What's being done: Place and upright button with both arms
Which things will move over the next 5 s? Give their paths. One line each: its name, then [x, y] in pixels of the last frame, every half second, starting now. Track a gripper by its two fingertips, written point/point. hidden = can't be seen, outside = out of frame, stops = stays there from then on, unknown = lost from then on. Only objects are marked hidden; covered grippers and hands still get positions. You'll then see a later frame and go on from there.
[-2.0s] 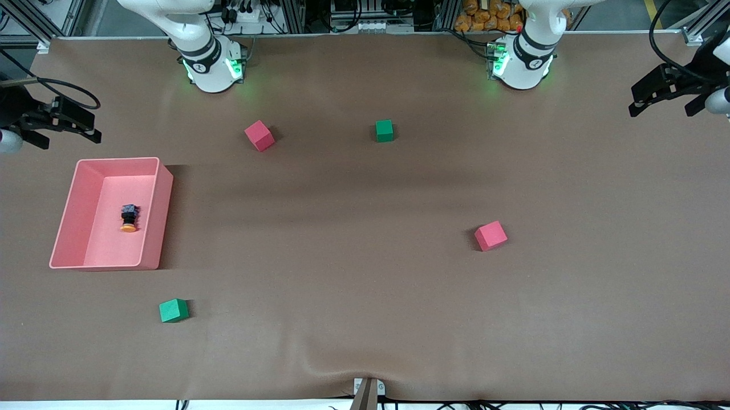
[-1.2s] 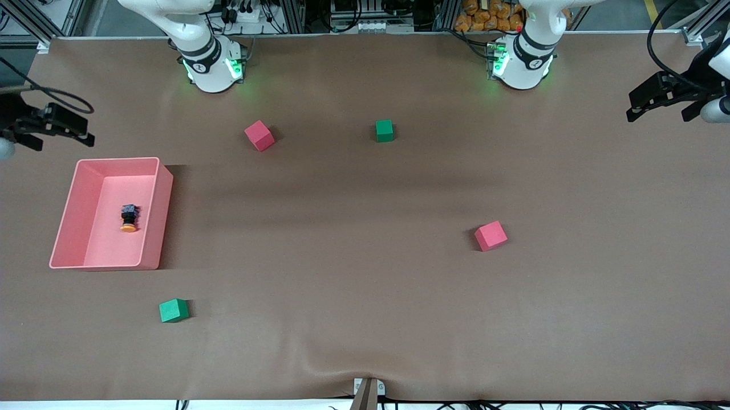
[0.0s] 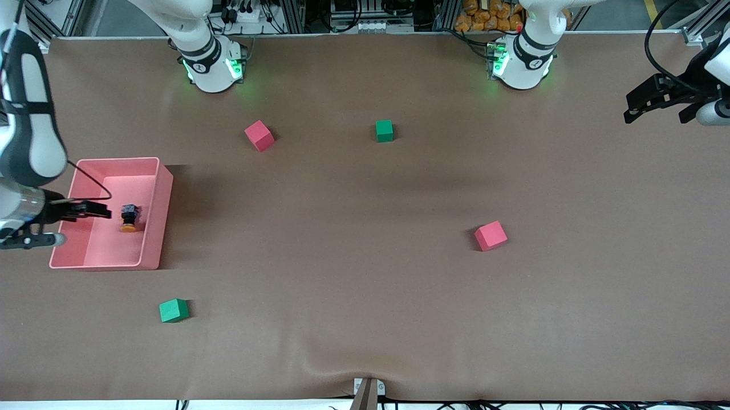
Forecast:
black button with orange cap: [129, 218] [129, 218] [129, 218] [128, 218] [132, 220] [143, 228] [154, 235] [243, 232] [341, 227] [369, 218] [382, 211]
robot's left gripper: [628, 120]/[679, 118] [628, 120]/[679, 119] [626, 120]/[677, 119] [627, 120]/[678, 119] [625, 122]/[676, 121] [624, 123]/[675, 122] [623, 123]/[673, 122] [623, 123]/[674, 122] [623, 123]/[674, 122] [622, 123]/[673, 123] [575, 150]/[619, 152]
robot's right gripper: [77, 218]/[109, 215] [92, 220]/[121, 216] [106, 222]/[134, 218] [121, 221]/[135, 219] [120, 222]/[132, 221] [95, 229]/[108, 227] [141, 237]/[155, 237] [254, 243]/[268, 245] [336, 232]/[349, 232] [368, 215]/[381, 215] [375, 214]/[388, 212]

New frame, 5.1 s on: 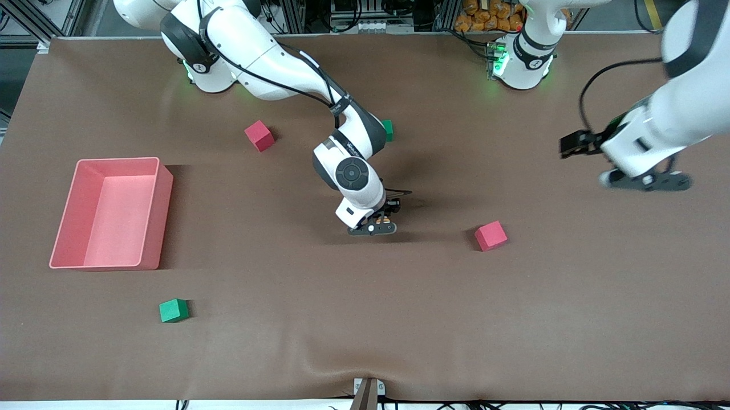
robot's left gripper: [562, 155]/[606, 158] [489, 176]/[526, 184] [425, 194]/[458, 202] [383, 201]/[413, 206] [370, 204]/[400, 205] [370, 206]/[398, 205] [371, 206]/[396, 204] [371, 205]/[394, 204] [375, 207]/[388, 205] [371, 211]/[383, 208] [348, 217]/[360, 212]
robot's right gripper: [374, 214]/[389, 213] [356, 232]/[386, 231] [292, 262]/[326, 267] [173, 238]/[209, 250] [94, 193]/[134, 203] [66, 147]/[108, 155] [61, 148]/[105, 152] [54, 147]/[100, 150] [59, 145]/[108, 146] stops

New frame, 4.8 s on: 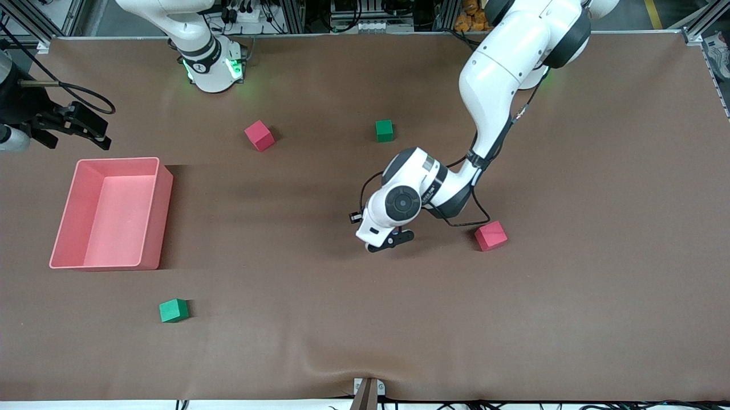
black button with orange cap: hidden [350, 218] [341, 208] [335, 209] [340, 215] [345, 217] stops
robot's left gripper: [360, 216]/[372, 212] [339, 217]/[352, 211] [326, 209]/[339, 203] [327, 212]/[340, 208] [334, 221]/[347, 218] [339, 223]/[352, 220] [343, 223]/[355, 220] [334, 204]/[360, 195] [327, 177]/[354, 165] [336, 168]/[367, 154] [406, 177]/[446, 160]

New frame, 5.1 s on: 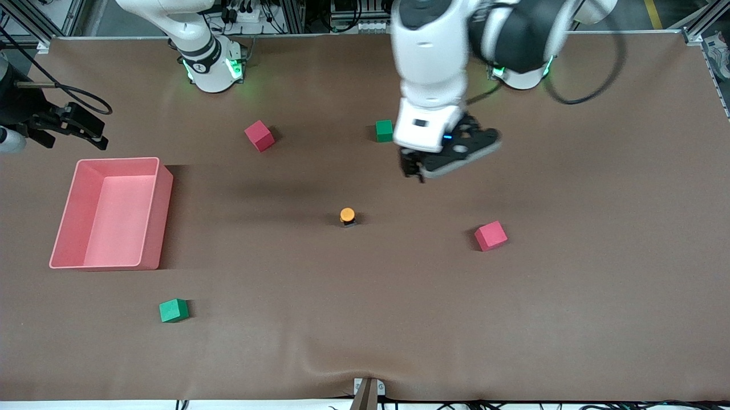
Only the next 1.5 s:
robot's left gripper: [421, 180]/[461, 162] [506, 194]/[552, 179] [582, 186]/[631, 180] [597, 154]/[646, 151]

